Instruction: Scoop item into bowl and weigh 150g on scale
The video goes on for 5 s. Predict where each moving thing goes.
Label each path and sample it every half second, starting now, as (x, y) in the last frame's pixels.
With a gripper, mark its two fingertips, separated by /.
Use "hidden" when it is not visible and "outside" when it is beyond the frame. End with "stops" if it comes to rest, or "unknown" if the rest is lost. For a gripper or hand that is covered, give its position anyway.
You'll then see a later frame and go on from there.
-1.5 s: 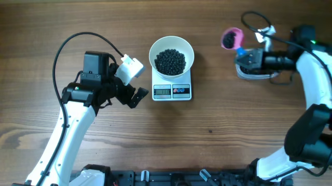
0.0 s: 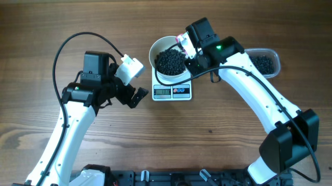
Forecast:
pink scoop with blue handle: (183, 45) (196, 34) (209, 23) (245, 39) (257, 63) (256, 64) (254, 65) (249, 66) (252, 66) (259, 65) (259, 59)
robot's right gripper: (195, 63)/(196, 62) (188, 60)/(189, 60) (216, 42)/(216, 42) (250, 58)/(250, 58) (259, 81)/(260, 80) (263, 82)/(264, 82) (254, 84)/(254, 84) (246, 85)/(247, 85) (247, 84)/(248, 84) (257, 82)/(258, 82) (257, 77)/(257, 77)

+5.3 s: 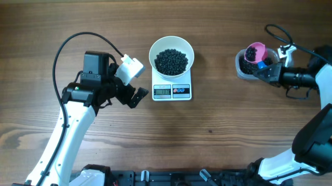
pink scoop with blue handle: (257, 56) (233, 54) (200, 53) (187, 54) (179, 53) (179, 49) stops
robot's right gripper: (254, 74)/(255, 74) (234, 74)/(234, 74) (204, 71)/(204, 71) (188, 68)/(189, 68) (187, 70)/(187, 70) (188, 65)/(189, 65) stops

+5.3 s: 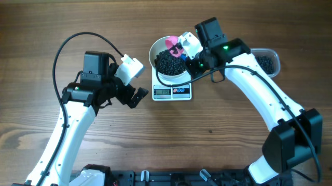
pink scoop with blue handle: (176, 49) (186, 42) (184, 42) (180, 44) (179, 50) (176, 55) (174, 55) (169, 59) (170, 64) (171, 59) (174, 56)
white bowl of black beans: (172, 57) (172, 57) (172, 57) (172, 57) (172, 57) (171, 56) (171, 55) (167, 57) (165, 63) stops
robot's right gripper: (187, 65)/(187, 65) (194, 58)/(194, 58) (192, 58)/(193, 58) (187, 62)/(188, 62) (191, 65)/(192, 64) (190, 71)/(190, 71) (192, 69)/(192, 68) (187, 75)/(187, 74) (185, 79)/(185, 79) (183, 73)/(184, 73) (186, 72)/(186, 72)

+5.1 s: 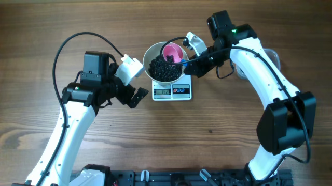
pink scoop with blue handle: (175, 55) (175, 55) (187, 49) (241, 48) (273, 51) (266, 54) (242, 42) (203, 20) (179, 29) (168, 46) (165, 54)
robot's right gripper: (186, 72)/(186, 72) (186, 72)/(186, 72) (197, 66)/(197, 66) (254, 60)/(254, 60) (277, 71)/(278, 71) (274, 77)/(274, 76) (254, 57)/(254, 56) (214, 31)/(215, 31) (192, 43)/(192, 42) (186, 56)/(186, 55) (181, 63)/(182, 63)

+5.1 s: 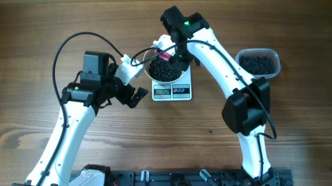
pink scoop with blue handle: (164, 56) (165, 55) (164, 58) (164, 59) (168, 57) (171, 50) (174, 44) (175, 40) stops
robot's right gripper: (182, 63)/(182, 63) (183, 62)/(183, 62) (181, 67)/(181, 67) (179, 70)/(179, 69) (183, 67)/(183, 67) (185, 59)/(185, 59) (187, 55)/(188, 55) (189, 53)/(189, 53) stops

